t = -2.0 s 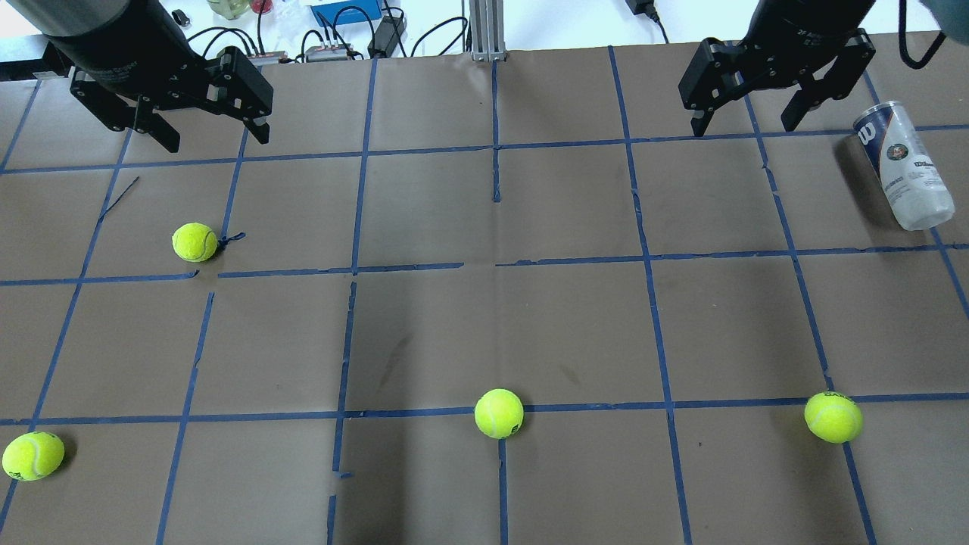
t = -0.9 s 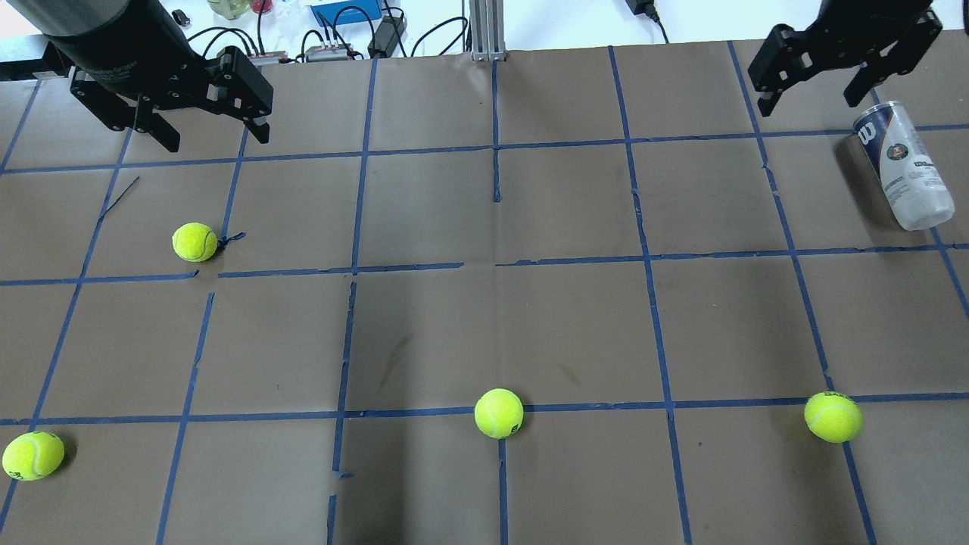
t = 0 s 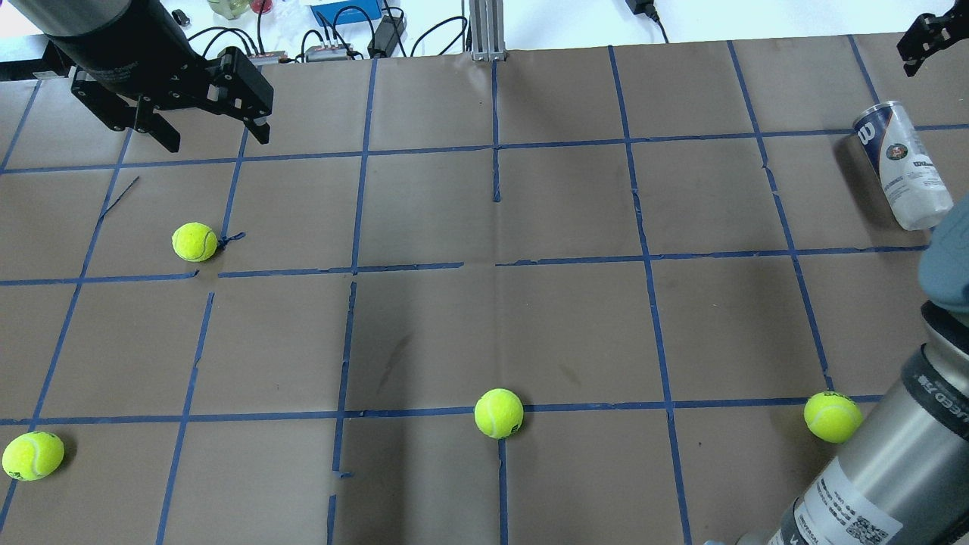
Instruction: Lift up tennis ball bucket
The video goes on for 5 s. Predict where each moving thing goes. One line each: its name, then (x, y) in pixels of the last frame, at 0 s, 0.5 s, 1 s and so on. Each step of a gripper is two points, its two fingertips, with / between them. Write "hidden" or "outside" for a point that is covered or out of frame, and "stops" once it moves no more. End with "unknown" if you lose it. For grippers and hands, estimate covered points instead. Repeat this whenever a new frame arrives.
white and blue tennis ball can: (904, 165) (904, 165) (904, 165) (901, 163) (873, 135) (716, 151) (555, 169) (451, 212) (445, 228) (446, 235) (447, 238)
robot's left gripper: (180, 145)/(263, 137) (180, 145)/(263, 137) (178, 145)/(261, 137) (177, 145)/(260, 136) (176, 145)/(259, 136) (177, 145)/(260, 136) (176, 145)/(259, 136) (176, 145)/(259, 136) (175, 144)/(259, 136) (182, 148)/(264, 139) (228, 177)/(298, 164)
robot's right gripper: (915, 69)/outside (879, 106)/(933, 94) (865, 124)/(913, 114) (870, 123)/(906, 115) (821, 96)/(851, 84) (649, 131)/(671, 110) (493, 165)/(502, 133) (405, 224)/(406, 189) (396, 243)/(399, 197) (429, 214)/(439, 163) (531, 161)/(555, 113)

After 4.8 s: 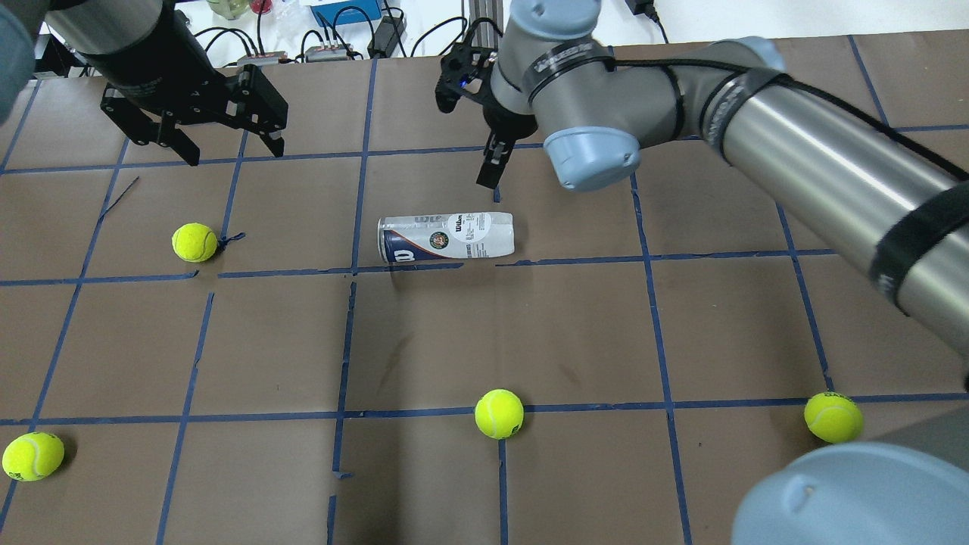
white and blue tennis ball can: (447, 238) (447, 238) (447, 238) (447, 238) (447, 238) (448, 236) (444, 227) (440, 189) (431, 119) (395, 112) (397, 124)
robot's left gripper: (200, 158)/(277, 149) (261, 217)/(316, 194) (325, 233)/(362, 207) (353, 238)/(386, 217) (368, 245)/(396, 224) (394, 240)/(413, 222) (412, 213)/(415, 209) (425, 140)/(427, 138) (416, 81)/(418, 79) (391, 81)/(394, 80) (410, 98)/(413, 99)
robot's right gripper: (484, 180)/(502, 131) (596, 145)/(635, 103) (647, 155)/(712, 129) (710, 172)/(788, 164) (747, 148)/(833, 147) (715, 108)/(799, 106) (686, 110)/(767, 106) stops

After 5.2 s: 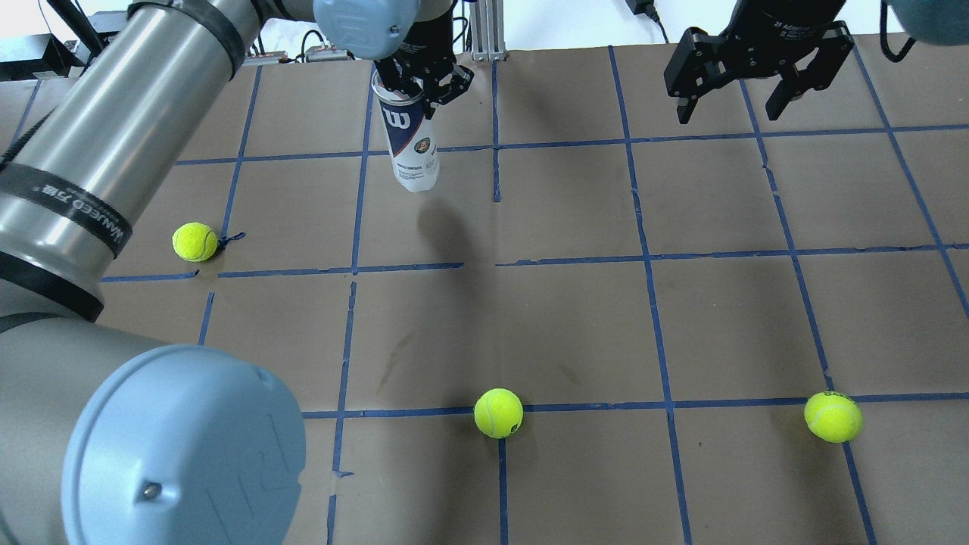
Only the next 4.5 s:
robot's left gripper: (426, 114)/(429, 115) (436, 126)/(440, 127) (427, 126)/(445, 132) (394, 95)/(447, 110) (293, 134)/(364, 144) (249, 169)/(324, 169) (231, 171)/(308, 167) (221, 184)/(300, 177) stops

